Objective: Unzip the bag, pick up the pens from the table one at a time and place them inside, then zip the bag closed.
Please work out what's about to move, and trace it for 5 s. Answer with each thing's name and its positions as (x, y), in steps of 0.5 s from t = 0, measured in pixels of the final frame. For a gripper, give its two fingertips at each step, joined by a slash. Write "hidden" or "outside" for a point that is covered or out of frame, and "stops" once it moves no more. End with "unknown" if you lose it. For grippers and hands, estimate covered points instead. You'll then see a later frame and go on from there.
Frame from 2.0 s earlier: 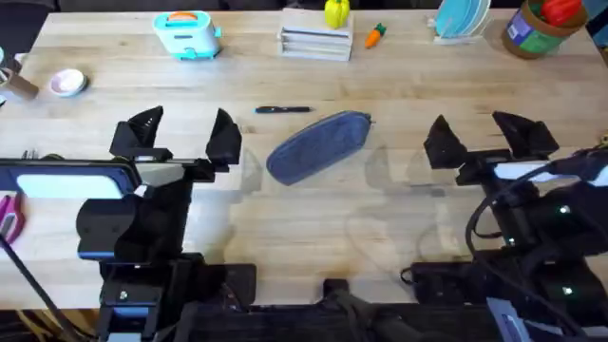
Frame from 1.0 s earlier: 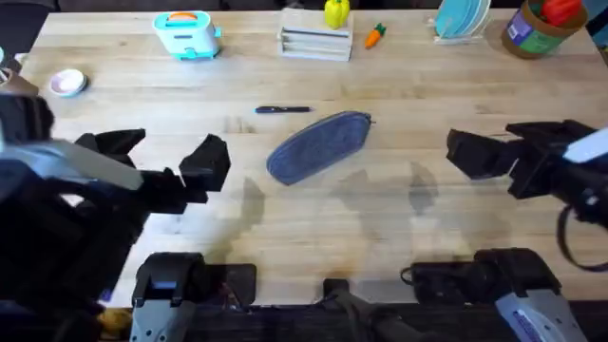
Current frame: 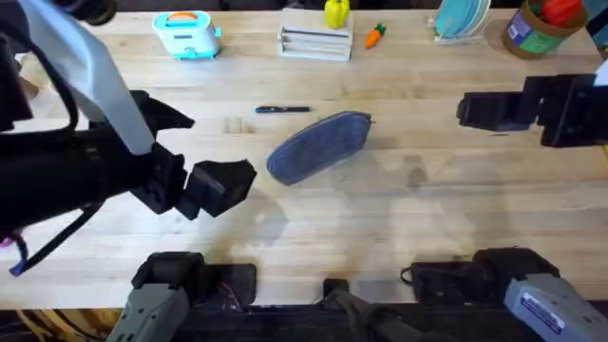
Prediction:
robot's left gripper: (196, 121)/(247, 156) (236, 134)/(273, 161) (265, 138)/(294, 163) (274, 141)/(301, 165) (276, 143)/(298, 163) (287, 152)/(287, 152) stops
robot's right gripper: (464, 107)/(521, 107) (464, 106)/(521, 106) (464, 106)/(521, 104) (464, 105)/(522, 103) (466, 96)/(524, 94) (463, 96)/(520, 95) (411, 118)/(446, 99) (402, 95)/(432, 63) (390, 111)/(396, 63) (379, 127)/(377, 83) (378, 125)/(375, 81)

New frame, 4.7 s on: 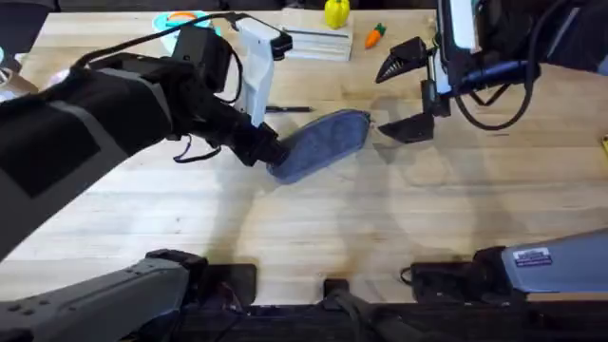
robot's left gripper: (287, 152)/(287, 152) (287, 152)/(287, 152) (287, 152)/(287, 152) (287, 152)/(287, 152) (287, 152)/(287, 152) (287, 152)/(287, 152) (286, 153)/(286, 153) (284, 152)/(284, 152) (282, 153)/(282, 153) (283, 153)/(283, 153) (272, 141)/(298, 163)
robot's right gripper: (378, 127)/(376, 84) (376, 133)/(372, 93) (365, 130)/(362, 108) (365, 122)/(365, 121) (367, 116)/(367, 116) (371, 102)/(371, 101) (339, 111)/(338, 110) (282, 123)/(282, 123) (274, 127)/(274, 126) (310, 128)/(300, 79) (333, 126)/(328, 82)

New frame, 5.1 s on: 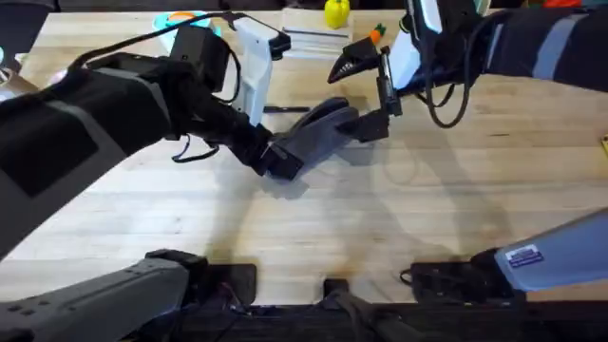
robot's left gripper: (271, 140)/(299, 164) (250, 136)/(282, 162) (208, 113)/(251, 146) (209, 113)/(251, 146) (209, 113)/(251, 146) (209, 113)/(251, 146) (209, 113)/(251, 146) (209, 113)/(251, 146) (209, 113)/(251, 145) (182, 113)/(229, 139) (173, 107)/(215, 144)
robot's right gripper: (333, 126)/(329, 83) (324, 96)/(328, 55) (311, 101)/(304, 50) (322, 106)/(321, 105) (318, 111)/(318, 110) (314, 127)/(314, 127) (323, 149)/(304, 115) (324, 150)/(305, 116) (324, 133)/(301, 89) (294, 116)/(293, 78) (265, 85)/(286, 50)

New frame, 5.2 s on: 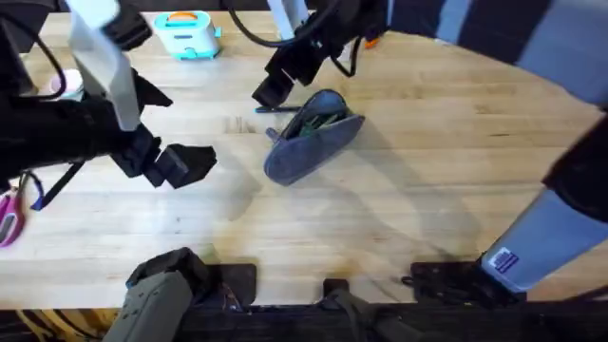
black pen: (284, 109) (284, 109) (284, 109) hidden hidden (318, 59) hidden hidden hidden hidden hidden
robot's left gripper: (174, 102)/(213, 143) (186, 116)/(219, 160) stops
robot's right gripper: (260, 95)/(283, 63) (257, 98)/(280, 70) (268, 119)/(286, 94) (278, 101)/(278, 100) (285, 69)/(285, 69) (308, 54)/(308, 54) (328, 100)/(328, 100) (329, 121)/(329, 121) (316, 130)/(316, 130) (311, 140)/(308, 137) (324, 155)/(293, 124)

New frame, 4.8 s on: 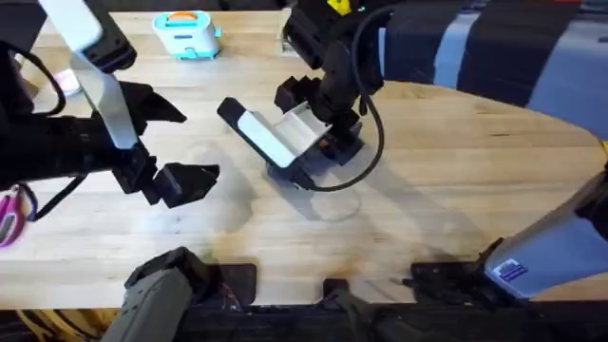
robot's left gripper: (187, 118)/(219, 161) (188, 120)/(220, 163) (194, 122)/(220, 165) (207, 122)/(225, 165) (212, 125)/(226, 170) (213, 124)/(225, 171) (217, 128)/(226, 173) (222, 133)/(227, 177) stops
robot's right gripper: (325, 154)/(293, 124) (318, 150)/(293, 108) (294, 147)/(285, 93) (283, 149)/(283, 96) (283, 149)/(283, 96) (283, 149)/(283, 96) (280, 152)/(279, 99) (250, 141)/(273, 103) (243, 144)/(275, 124) (251, 143)/(283, 122) (258, 151)/(276, 137)

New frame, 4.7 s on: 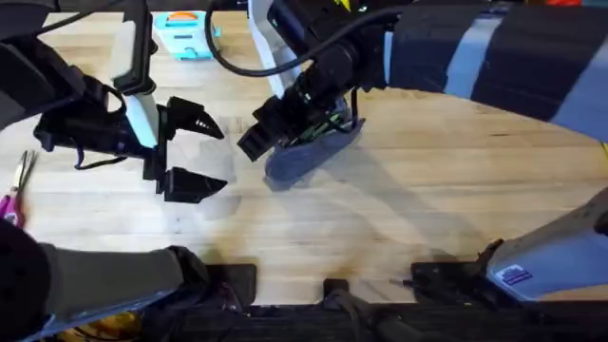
robot's left gripper: (224, 136)/(228, 178) (224, 136)/(228, 178) (224, 136)/(228, 178) (224, 136)/(228, 178) (224, 136)/(228, 178) (224, 136)/(228, 178) (224, 136)/(228, 178) (223, 136)/(228, 178) (226, 129)/(232, 171) (238, 124)/(243, 161) (252, 122)/(256, 156)
robot's right gripper: (252, 151)/(277, 132) (264, 148)/(271, 142) (259, 151)/(274, 139) (253, 173)/(270, 135) (260, 177)/(266, 134) (263, 164)/(266, 147) (268, 160)/(268, 158) (267, 158)/(267, 158) (258, 140)/(258, 140) (261, 119)/(261, 119) (260, 119)/(260, 119)

